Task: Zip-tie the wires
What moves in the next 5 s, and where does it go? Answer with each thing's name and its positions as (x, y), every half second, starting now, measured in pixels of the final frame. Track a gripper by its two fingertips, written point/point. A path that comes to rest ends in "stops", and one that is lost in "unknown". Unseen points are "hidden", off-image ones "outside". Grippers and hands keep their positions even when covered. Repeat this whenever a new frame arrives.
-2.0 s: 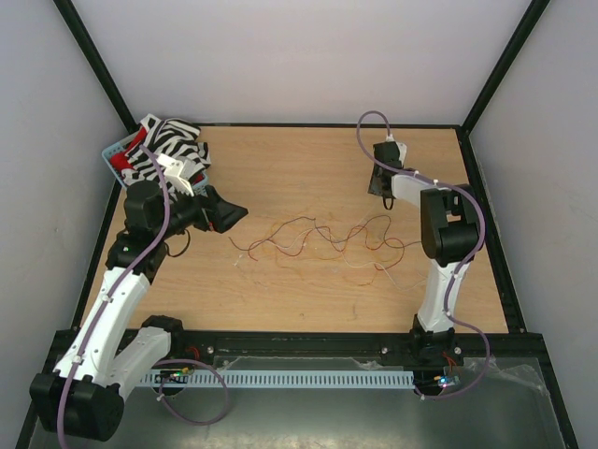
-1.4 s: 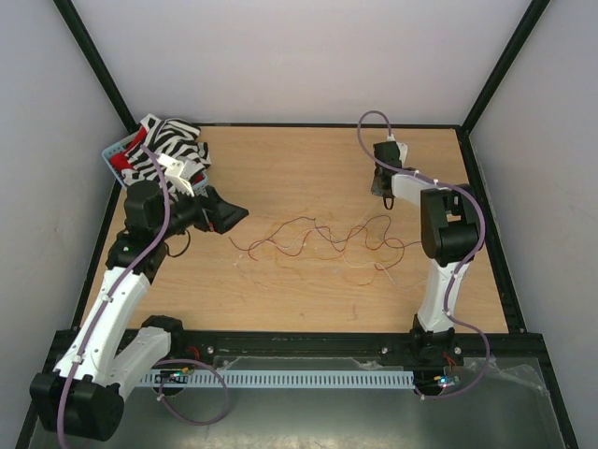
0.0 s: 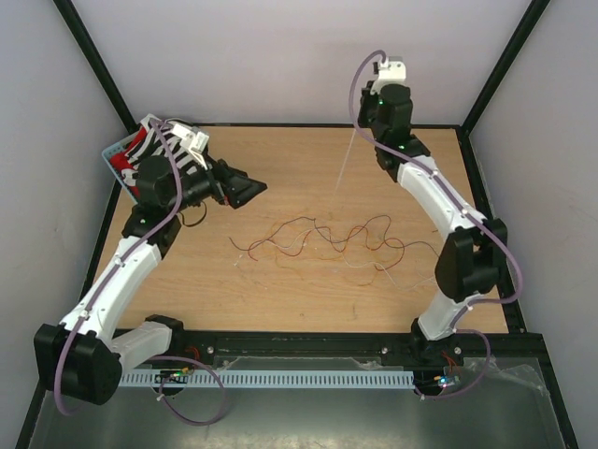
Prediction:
white zip tie: (348, 154) (349, 181) (349, 202) (344, 209) (337, 207) (330, 204) (329, 205) (329, 206) (345, 196) (333, 211) (333, 211)
robot's left gripper: (248, 174)/(266, 184) (278, 174)/(292, 196) (327, 193)/(338, 221) (354, 206)/(359, 216) (351, 208)/(352, 208) (343, 206)/(344, 207) (345, 208)/(346, 208) (346, 209)/(346, 210) (314, 202)/(321, 213) (312, 185)/(323, 192) (317, 187)/(330, 192)
robot's right gripper: (365, 98)/(366, 98) (366, 117)/(367, 117) (366, 152)/(367, 151) (368, 156)/(369, 156) (357, 169)/(374, 164) (336, 194)/(344, 187) (326, 194)/(328, 191) (326, 190)/(326, 190) (344, 179)/(344, 179) (330, 199)/(330, 199) (331, 198)/(331, 198)

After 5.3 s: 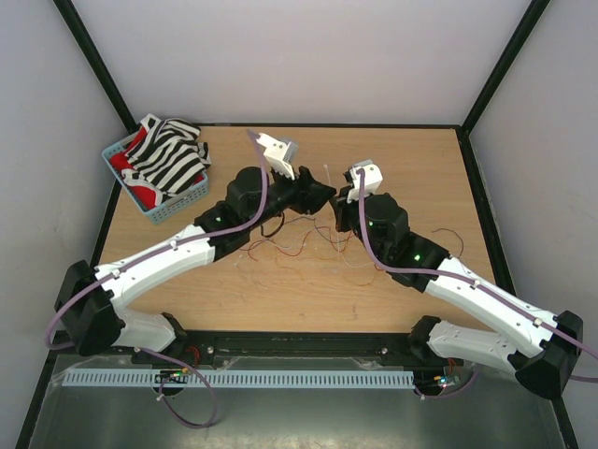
white zip tie: (334, 210) (335, 210) (329, 204) (313, 190) (312, 167) (316, 164) (315, 181) (314, 194) (313, 205) (311, 216) (310, 218)
robot's left gripper: (322, 184)/(335, 189) (332, 184)/(341, 188) (337, 187)/(338, 187) (312, 171)/(313, 171) (319, 145)/(320, 145) (324, 129)/(325, 130) (322, 153)/(322, 153) (318, 185)/(318, 185) (317, 201)/(317, 201) (316, 208)/(316, 208) (316, 207)/(316, 207)
robot's right gripper: (332, 198)/(332, 198) (333, 199)/(333, 199) (331, 202)/(338, 199) (343, 224)/(369, 211) (354, 232)/(381, 218) (349, 234)/(376, 219) (344, 235)/(371, 219) (339, 243)/(365, 225) (320, 266)/(339, 247) (307, 287)/(323, 271) (287, 287)/(303, 272)

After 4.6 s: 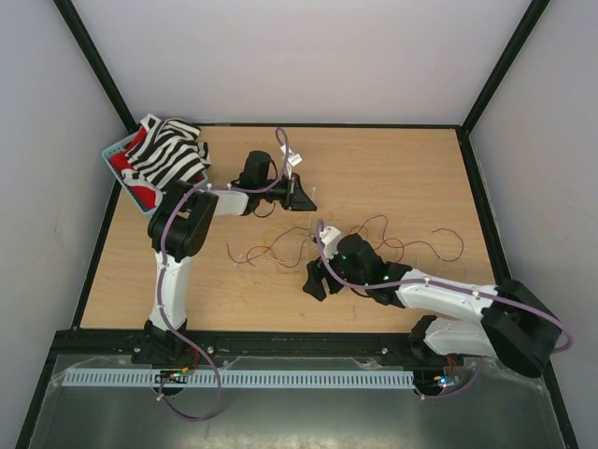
robot's right gripper: (303, 289)/(319, 274) (283, 286)/(299, 271) (253, 308)/(263, 291) (257, 296)/(268, 274) (280, 281)/(295, 255) (302, 273)/(318, 250) (303, 274)/(319, 251) (303, 271)/(320, 248) (305, 269)/(323, 246) (305, 272)/(320, 249) (310, 253)/(317, 245)

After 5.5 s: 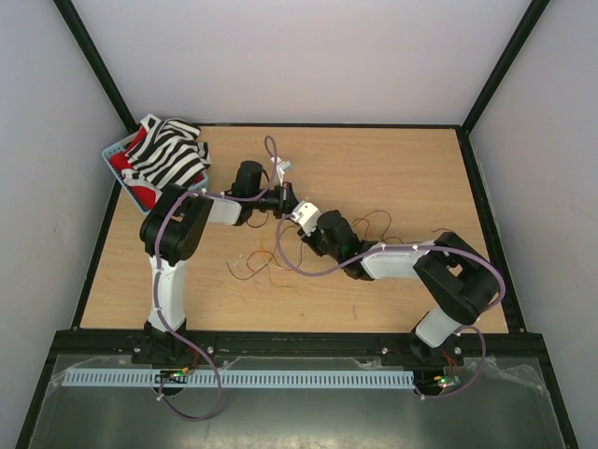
robot's right gripper: (307, 237)/(313, 231) (307, 255)/(318, 240) (303, 267)/(315, 254) (301, 275)/(315, 265) (304, 269)/(320, 253) (310, 270)/(321, 248) (305, 272)/(314, 249) (300, 270)/(307, 248) (297, 270)/(303, 249) (295, 272)/(300, 254) (290, 276)/(295, 259)

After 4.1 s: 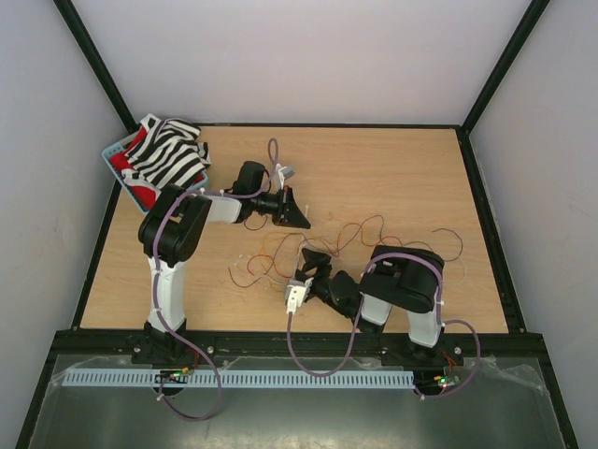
white zip tie: (304, 236) (304, 236) (305, 237) (305, 238) (305, 239) (305, 239) (305, 239) (305, 241) (305, 246) (304, 249) (304, 253)
robot's left gripper: (309, 226)/(309, 225) (311, 227)/(311, 227) (311, 228)/(311, 228) (314, 229)/(314, 229) (314, 229)/(315, 229) (314, 230)/(315, 230) (315, 226)/(315, 226) (309, 238)/(309, 238) (310, 237)/(310, 238) (311, 238)/(311, 239) (307, 246)/(307, 247)
robot's right gripper: (295, 271)/(301, 251) (295, 272)/(300, 254) (291, 277)/(295, 259) (291, 275)/(294, 259) (293, 273)/(294, 270) (293, 272)/(293, 272) (295, 264)/(295, 264) (303, 259)/(303, 259) (303, 267)/(303, 267) stops

